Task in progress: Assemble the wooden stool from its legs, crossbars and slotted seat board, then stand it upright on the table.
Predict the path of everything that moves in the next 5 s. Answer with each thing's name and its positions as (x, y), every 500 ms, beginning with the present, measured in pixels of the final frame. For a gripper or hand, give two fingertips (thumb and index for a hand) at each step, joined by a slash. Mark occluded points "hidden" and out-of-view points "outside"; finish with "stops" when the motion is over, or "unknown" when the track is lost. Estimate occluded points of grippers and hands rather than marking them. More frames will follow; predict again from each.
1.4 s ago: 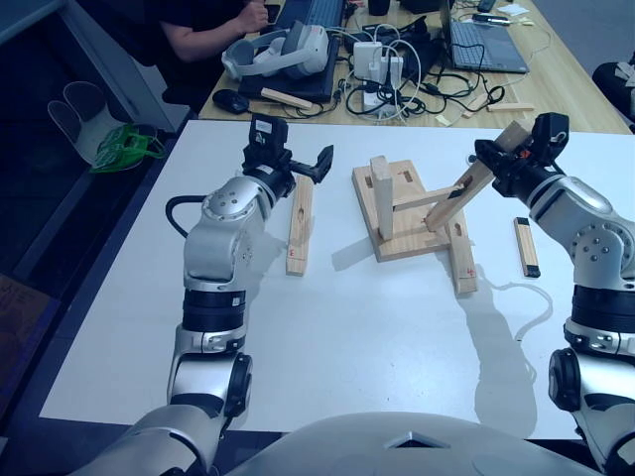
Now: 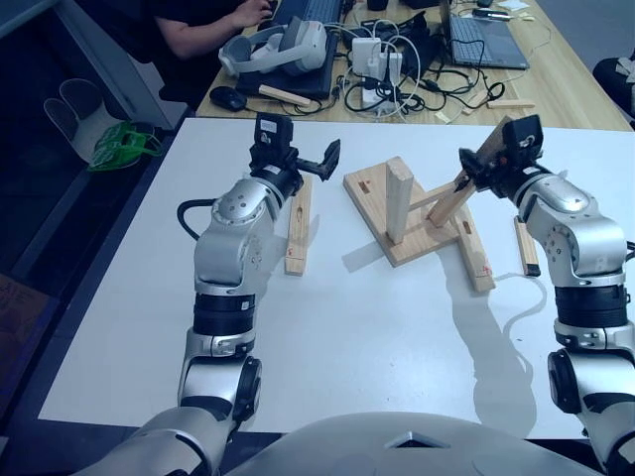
partly assembled wooden stool: (419, 200) (424, 205) (430, 209) (434, 212) (434, 211) (465, 205) (513, 197) (523, 202) (506, 203) (464, 211) (444, 218)
wooden leg marked 4: (470, 242) (470, 243) (470, 243) (470, 244) (470, 244) (502, 231) (546, 209) (543, 202) (543, 198) stops
wooden crossbar with black ends: (526, 247) hidden hidden hidden hidden hidden hidden (582, 222) hidden hidden (585, 203)
left gripper: (275, 140)/(338, 140) (273, 132)/(337, 132) (271, 124)/(335, 125) (239, 86)/(307, 80) (177, 21)/(254, 1) (181, 34)/(256, 14) (189, 54)/(260, 38) (202, 71)/(271, 57) (210, 83)/(277, 69) (212, 83)/(279, 68) (214, 80)/(282, 65)
right gripper: (462, 150)/(502, 145) (443, 166)/(470, 162) (424, 182)/(438, 179) (371, 157)/(377, 154) (292, 118)/(296, 111) (381, 179)/(385, 173) (522, 140)/(530, 135) (553, 140)/(561, 137) (528, 127)/(534, 123) (461, 133)/(465, 129) outside

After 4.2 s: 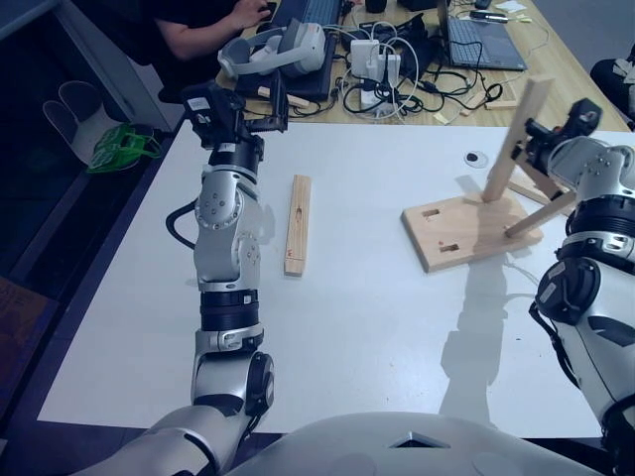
partly assembled wooden stool: (490, 200) (446, 218) (441, 219) (436, 227) (438, 237) stops
left gripper: (210, 84)/(278, 69) (212, 82)/(280, 67) (217, 82)/(284, 67) (222, 85)/(289, 71) (224, 87)/(290, 73) (221, 88)/(287, 74) (210, 93)/(276, 77) (210, 98)/(277, 82) (228, 106)/(293, 91) (235, 115)/(298, 96) (235, 115)/(298, 96)
right gripper: (528, 127)/(534, 123) (417, 138)/(420, 133) outside (484, 108)/(492, 103) (410, 152)/(414, 147) (385, 143)/(389, 136) (482, 253)/(488, 248) (573, 203)/(598, 197) (588, 193)/(616, 191) (561, 195)/(591, 193) (548, 186)/(579, 184)
hand (person's right) on the left: (260, 3)/(270, 9) (261, 2)/(271, 8) (262, 4)/(273, 10) (264, 4)/(275, 10) (265, 2)/(277, 7) (263, 3)/(274, 9) (265, 3)/(277, 9) (264, 1)/(276, 6) (255, 2)/(265, 10) (250, 0)/(262, 10) (296, 14)/(314, 13)

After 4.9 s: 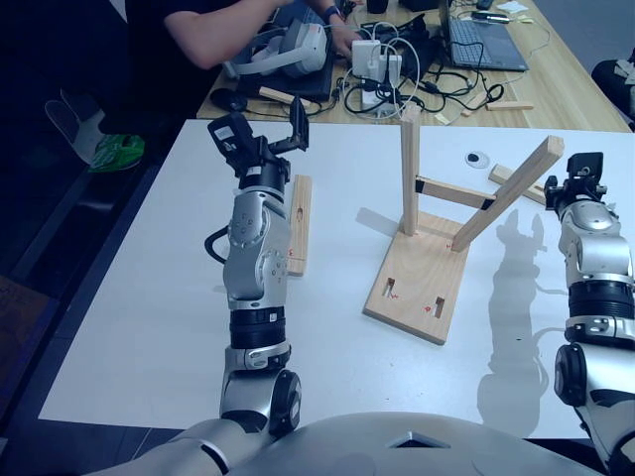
wooden leg marked 4: (548, 196) (538, 207) (529, 218) (523, 228) (526, 231) (530, 233) stops
right gripper: (549, 184)/(579, 182) (547, 193)/(577, 191) (545, 201)/(574, 199) (545, 209)/(572, 207) (552, 217)/(577, 214) (558, 225)/(582, 222) (604, 233)/(628, 230) (571, 244)/(594, 237) (570, 215)/(592, 211) (555, 229)/(577, 224) (587, 246)/(609, 239)
hand (person's right) on the left: (283, 0)/(301, 0) (348, 72)/(366, 67) (412, 144)/(432, 135) (447, 186)/(467, 173) (362, 102)/(379, 98) (277, 19)/(290, 22) (262, 5)/(274, 13) stops
hand (person's left, with watch) on the right: (344, 56)/(361, 52) (344, 61)/(360, 59) (344, 67)/(358, 66) (333, 70)/(345, 70) (275, 63)/(287, 62) (218, 56)/(228, 55) (196, 12)/(210, 13) outside outside outside outside

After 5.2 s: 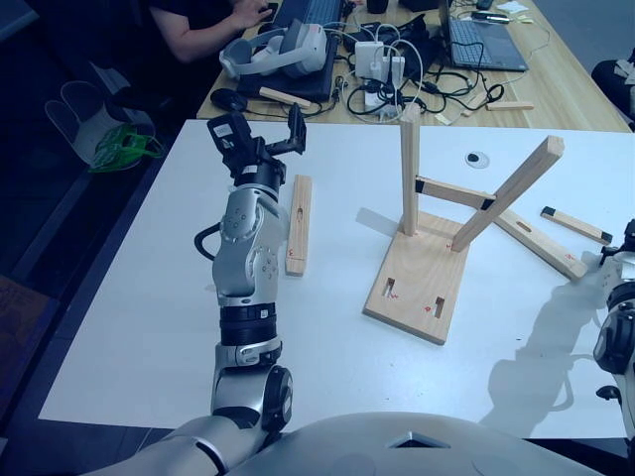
wooden leg marked 4: (530, 235) (530, 235) (530, 235) (530, 235) (532, 235) (509, 244) (508, 245) (495, 249) stops
wooden crossbar with black ends: (575, 225) (575, 225) (575, 225) (575, 225) (577, 225) (538, 250) (537, 250) (531, 252) (534, 255) (533, 240) (484, 141)
left gripper: (235, 117)/(297, 104) (234, 117)/(296, 104) (234, 117)/(296, 104) (234, 117)/(296, 104) (235, 118)/(297, 105) (237, 121)/(298, 107) (234, 122)/(295, 108) (227, 123)/(288, 106) (213, 118)/(273, 97) (206, 97)/(264, 73) (251, 57)/(292, 43)
right gripper: (612, 253)/(633, 245) (552, 235)/(574, 228) (571, 238)/(593, 231) (565, 243)/(586, 235) (570, 209)/(593, 205) (561, 212)/(585, 208) (512, 227)/(551, 223) (511, 252)/(547, 239) (521, 262)/(543, 253) (526, 248)/(537, 244) (473, 151)/(491, 142)
hand (person's right) on the left: (261, 4)/(272, 11) (261, 4)/(272, 11) (261, 4)/(272, 11) (310, 30)/(323, 48) (316, 112)/(326, 126) (317, 111)/(327, 125) (241, 0)/(254, 0) (204, 5)/(216, 7) (256, 27)/(269, 32) (257, 26)/(269, 31) outside
hand (person's left, with watch) on the right: outside outside outside outside (499, 188)/(529, 197) (457, 165)/(497, 173) outside outside outside outside outside

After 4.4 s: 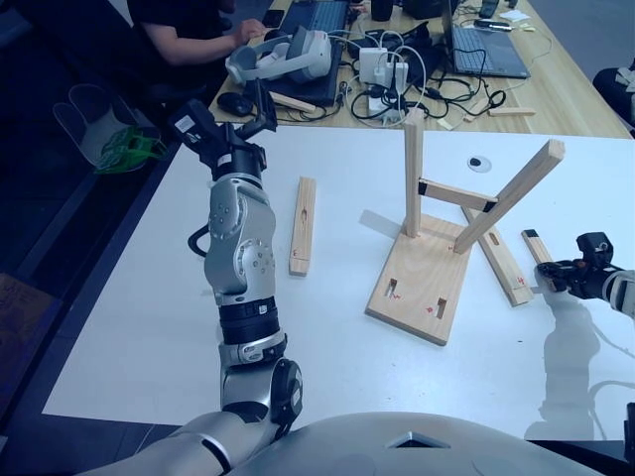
wooden crossbar with black ends: (543, 260) (493, 161) (444, 61) (409, 4) (396, 11) (387, 29) (389, 35) (323, 60) (287, 158) (285, 195) (290, 200)
left gripper: (197, 105)/(258, 79) (242, 65)/(287, 49) (286, 24)/(315, 18) (305, 0)/(337, 0) (286, 0)/(350, 0) (321, 0)/(356, 0) (341, 0)/(360, 0) (280, 40)/(296, 43) (270, 128)/(283, 136) (279, 170)/(291, 180) (284, 174)/(294, 184)
right gripper: (537, 268)/(546, 264) (484, 170)/(500, 162) (431, 73)/(455, 61) (394, 18)/(423, 0) (382, 26)/(411, 0) (383, 54)/(409, 22) (395, 60)/(415, 21) (436, 108)/(481, 67) (470, 123)/(531, 100) (484, 111)/(550, 96) (478, 116)/(542, 100)
hand (person's right) on the left: (257, 26)/(269, 31) outside outside outside outside (263, 3)/(276, 7) (265, 3)/(277, 9) stops

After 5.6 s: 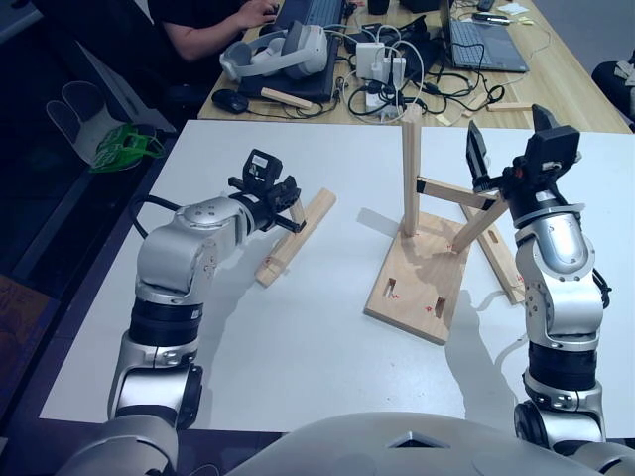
wooden leg marked 3: (296, 237) (296, 237) (297, 236) (297, 236) (297, 236) (300, 237) (315, 241) (317, 238) (318, 235) (317, 232) (312, 228)
wooden crossbar with black ends: (295, 205) (292, 203) (289, 201) (291, 202) (293, 203) (306, 213) (353, 249) (354, 245) (354, 241) (353, 237) (349, 236)
left gripper: (289, 178)/(298, 189) (285, 156)/(300, 160) (281, 133)/(303, 130) (269, 144)/(292, 144) (257, 156)/(282, 159) (265, 172)/(290, 178) (332, 199)/(355, 211) (328, 200)/(353, 212) (325, 201)/(351, 214) (321, 201)/(346, 214) (318, 201)/(337, 212)

